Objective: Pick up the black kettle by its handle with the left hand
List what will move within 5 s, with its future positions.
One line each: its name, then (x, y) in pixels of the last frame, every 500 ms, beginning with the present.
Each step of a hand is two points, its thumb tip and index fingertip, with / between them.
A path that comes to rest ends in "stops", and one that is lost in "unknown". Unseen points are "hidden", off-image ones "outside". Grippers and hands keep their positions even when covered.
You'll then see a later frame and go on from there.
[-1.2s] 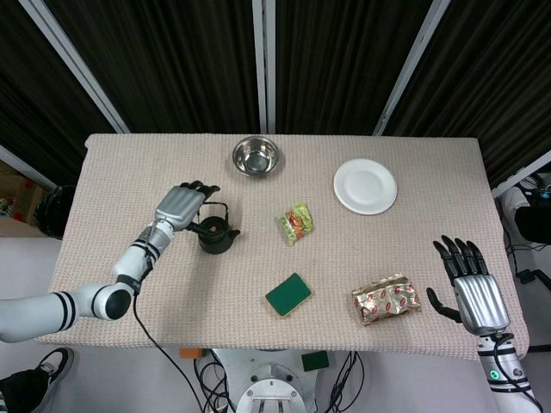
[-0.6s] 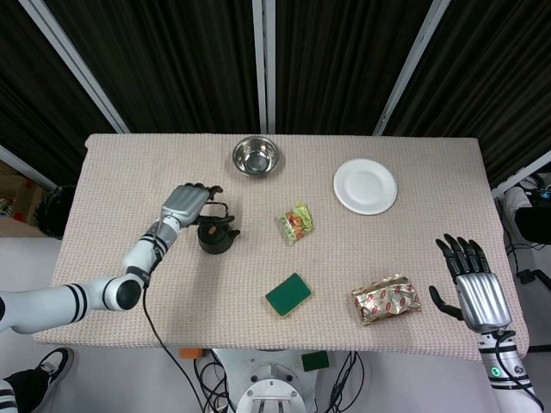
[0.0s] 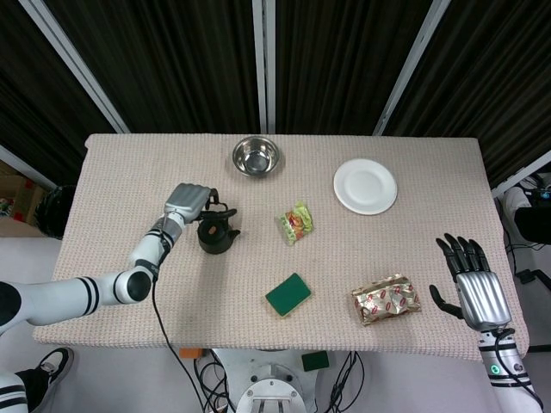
black kettle: (216, 233) (217, 235) (216, 239) (213, 246) (212, 248) (215, 239) (214, 235) (209, 224) (204, 216) (199, 211) (197, 206)
left robot hand: (237, 211)/(217, 202) (243, 215)/(222, 210) (246, 221)/(224, 217) (246, 228)/(223, 224) (246, 232)/(220, 226) (243, 233)/(218, 223) (241, 228)/(216, 215) (238, 212)/(212, 204) (235, 206)/(209, 198) (231, 204)/(206, 194) (223, 198)/(203, 192)

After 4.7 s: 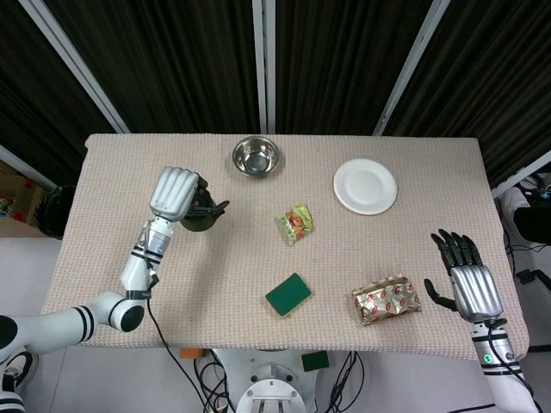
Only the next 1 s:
left robot hand: (229, 202)/(204, 193) (220, 195)/(202, 191) (215, 191)/(201, 190)

